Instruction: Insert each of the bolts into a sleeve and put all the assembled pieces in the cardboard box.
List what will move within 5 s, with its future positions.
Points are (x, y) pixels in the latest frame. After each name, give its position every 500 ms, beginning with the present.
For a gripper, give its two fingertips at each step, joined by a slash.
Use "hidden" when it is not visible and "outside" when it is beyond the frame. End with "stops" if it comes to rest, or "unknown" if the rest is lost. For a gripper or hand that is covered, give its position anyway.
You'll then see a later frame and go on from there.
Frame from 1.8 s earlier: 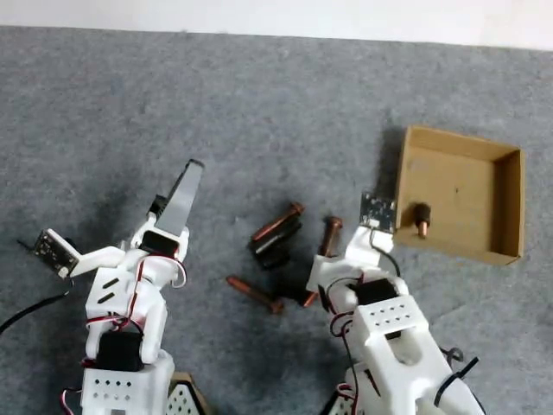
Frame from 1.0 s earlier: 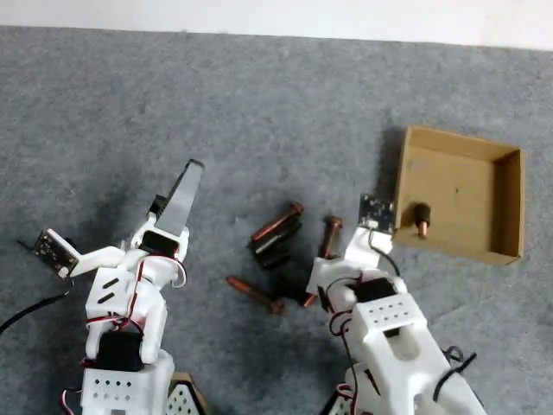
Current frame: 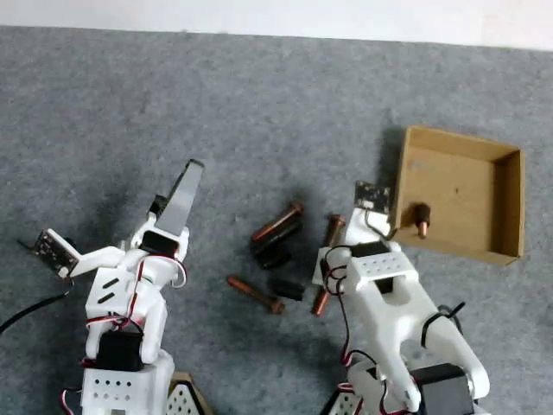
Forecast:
left gripper: (175, 192)/(197, 163) (172, 191)/(192, 163) (168, 191)/(187, 164) (164, 190)/(181, 165) (135, 190)/(153, 163) (188, 222)/(222, 209) (209, 242)/(248, 237) (223, 237)/(256, 244) (238, 231)/(262, 246) (249, 228)/(266, 248) (253, 230)/(267, 248)

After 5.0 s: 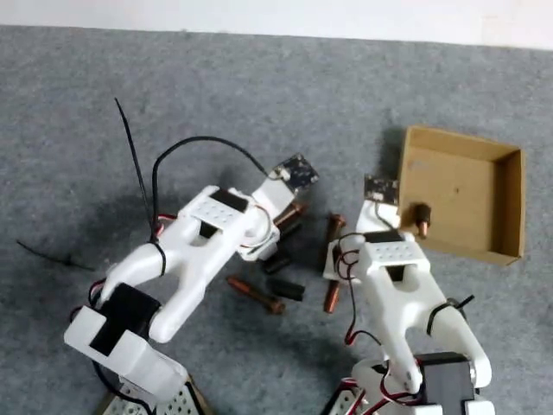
copper bolt: (336, 281) (336, 281) (336, 281) (336, 281) (347, 261) (326, 239) (305, 218) (305, 210) (304, 209) (301, 213) (296, 219)
black sleeve: hidden hidden hidden hidden hidden hidden (257, 237) (260, 241) (262, 242) (262, 243) (264, 246)
left gripper: (253, 230)/(267, 248) (257, 233)/(268, 247) (258, 234)/(269, 248) (247, 237)/(259, 250) (230, 233)/(245, 243) (242, 229)/(258, 241) (254, 225)/(270, 239) (257, 229)/(274, 244) (258, 230)/(275, 246) (259, 231)/(275, 247) (260, 234)/(276, 250)
right gripper: (331, 271)/(346, 275) (331, 271)/(346, 275) (331, 271)/(346, 275) (331, 271)/(346, 275) (344, 247)/(359, 252) (321, 226)/(337, 230) (298, 204)/(314, 207) (297, 197)/(315, 201) (295, 196)/(314, 200) (293, 200)/(311, 204) (288, 206)/(306, 210)

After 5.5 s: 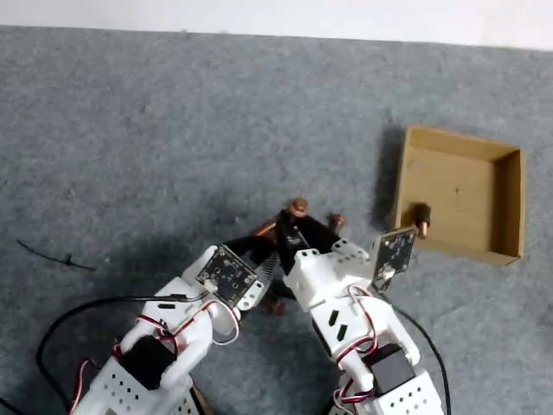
copper bolt: (291, 224) (287, 226) (283, 228) (279, 228) (277, 227) (275, 225) (274, 224) (271, 225) (264, 229) (258, 233) (253, 227)
black sleeve: (265, 249) (265, 249) (263, 248) (259, 252) (258, 253) (257, 254) (257, 255) (256, 256) (252, 255) (249, 254) (241, 246)
left gripper: (262, 237)/(277, 252) (261, 237)/(277, 252) (258, 237)/(273, 251) (254, 241)/(268, 255) (252, 241)/(266, 255) (252, 242)/(266, 256) (252, 244)/(267, 258) (251, 244)/(266, 259) (248, 243)/(262, 259) (245, 241)/(259, 259) (237, 235)/(254, 249)
right gripper: (283, 211)/(301, 215) (278, 213)/(297, 217) (272, 216)/(292, 219) (268, 218)/(288, 220) (266, 216)/(285, 219) (266, 215)/(285, 217) (267, 213)/(285, 215) (265, 214)/(282, 215) (259, 219)/(278, 220) (254, 224)/(273, 225) (259, 222)/(298, 205)

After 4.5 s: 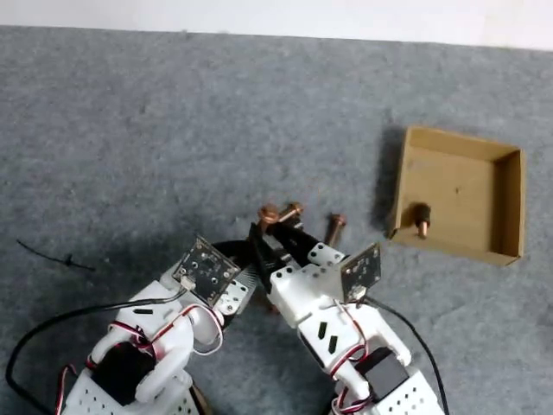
copper bolt: (258, 233) (253, 227) (217, 232) (231, 206) (295, 173) hidden hidden hidden (416, 208) stops
black sleeve: (249, 254) (241, 246) (218, 228) (232, 204) (298, 170) hidden hidden hidden (423, 204) stops
left gripper: (245, 241)/(259, 259) (237, 235)/(254, 249) (215, 217)/(236, 225) (226, 193)/(248, 204) (317, 162)/(334, 181) (405, 170)/(418, 186) (358, 145)/(375, 158) (310, 119)/(332, 130) (265, 97)/(292, 106) (231, 87)/(260, 93) (187, 138)/(216, 143)
right gripper: (254, 224)/(273, 225) (259, 222)/(298, 205) (274, 214)/(318, 197) (307, 209)/(350, 200) (384, 227)/(419, 242) (470, 244)/(492, 282) (457, 239)/(482, 274) (443, 235)/(471, 266) (432, 229)/(462, 257) (427, 218)/(459, 243) (426, 215)/(458, 240)

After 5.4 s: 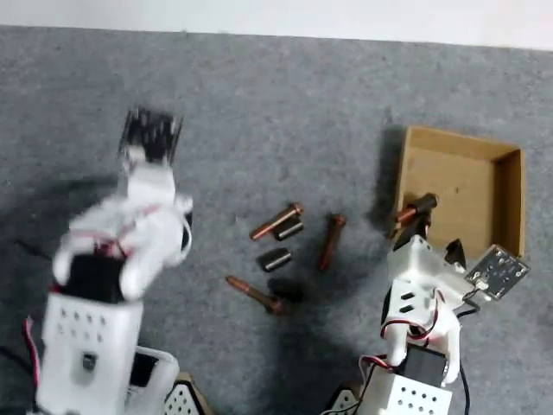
left gripper: (150, 192)/(180, 195) (149, 219)/(172, 221) (134, 218)/(156, 215) stops
right gripper: (426, 215)/(458, 240) (385, 218)/(425, 232) (310, 241)/(348, 240) (274, 257)/(307, 246) (270, 284)/(294, 265) (273, 294)/(294, 273) (272, 294)/(293, 273) (272, 294)/(295, 274) (274, 297)/(296, 278) (278, 297)/(297, 280) (286, 293)/(302, 281)

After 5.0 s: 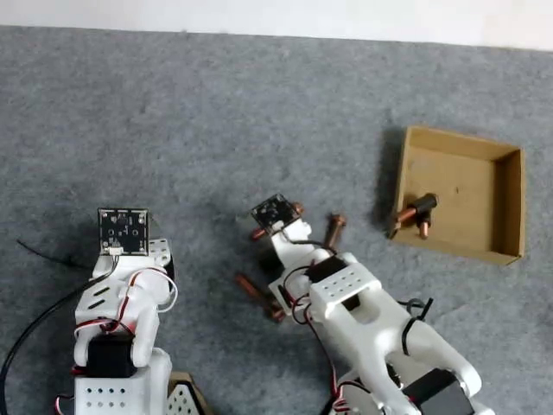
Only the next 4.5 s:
black sleeve: hidden (307, 262) (319, 260) (330, 257) (331, 257) (331, 257) (331, 257) (331, 257) (327, 247) (305, 237)
left gripper: (130, 216)/(153, 213) (136, 216)/(158, 213) (177, 204)/(199, 210) (241, 185)/(263, 199) (272, 195)/(291, 214) (274, 202)/(293, 222) (272, 207)/(286, 226) (273, 212)/(283, 226) (256, 203)/(267, 213) (240, 196)/(252, 205)
right gripper: (286, 293)/(302, 281) (295, 272)/(313, 264) (311, 261)/(330, 255) (321, 257)/(340, 253) (321, 257)/(340, 252) (321, 257)/(340, 252) (321, 257)/(340, 252) (321, 257)/(340, 252) (318, 247)/(337, 243) (294, 237)/(314, 231)

